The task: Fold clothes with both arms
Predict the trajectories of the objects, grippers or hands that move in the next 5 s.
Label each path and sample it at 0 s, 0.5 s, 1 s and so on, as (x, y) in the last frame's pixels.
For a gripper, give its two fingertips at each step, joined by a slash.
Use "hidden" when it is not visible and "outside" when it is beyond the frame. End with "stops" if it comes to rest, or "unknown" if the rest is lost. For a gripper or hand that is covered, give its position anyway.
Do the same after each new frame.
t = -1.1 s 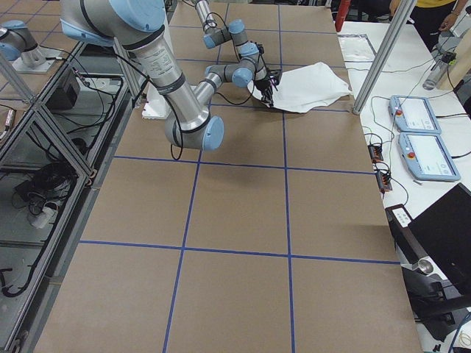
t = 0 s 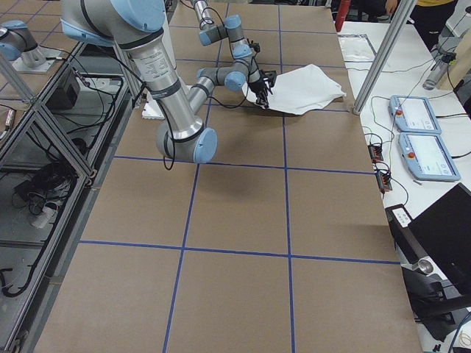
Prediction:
white shirt: (297, 90) (265, 97) (255, 102) (259, 104) (261, 103) stops
robot's left gripper: (242, 78)/(242, 78) (216, 60)/(216, 60) (232, 63)/(232, 63) (263, 68)/(263, 69) (275, 79)/(275, 79) (279, 71)/(279, 76) (283, 55)/(278, 63) (283, 54)/(278, 61) (283, 53)/(278, 61) (283, 45)/(278, 53) (283, 10)/(276, 18)
robot's right gripper: (252, 101)/(252, 102) (225, 85)/(224, 87) (239, 85)/(239, 86) (260, 91)/(260, 92) (271, 99)/(271, 100) (278, 92)/(277, 99) (267, 87)/(265, 98) (273, 99)/(272, 107) (296, 116)/(296, 118) (311, 116)/(311, 121) (311, 139)/(317, 154)

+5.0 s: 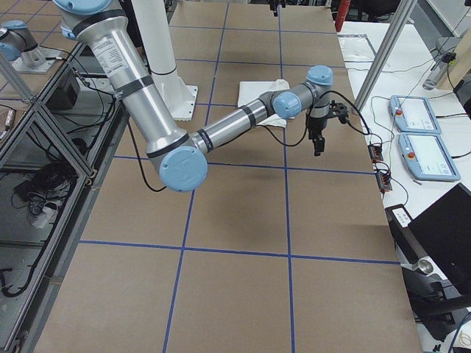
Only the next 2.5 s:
robot's left gripper: (282, 9)/(275, 17) outside/(263, 0) outside/(254, 0) outside stops
robot's right gripper: (311, 141)/(316, 156) (284, 202)/(293, 225) (254, 236)/(259, 262) (249, 239)/(253, 265) stops

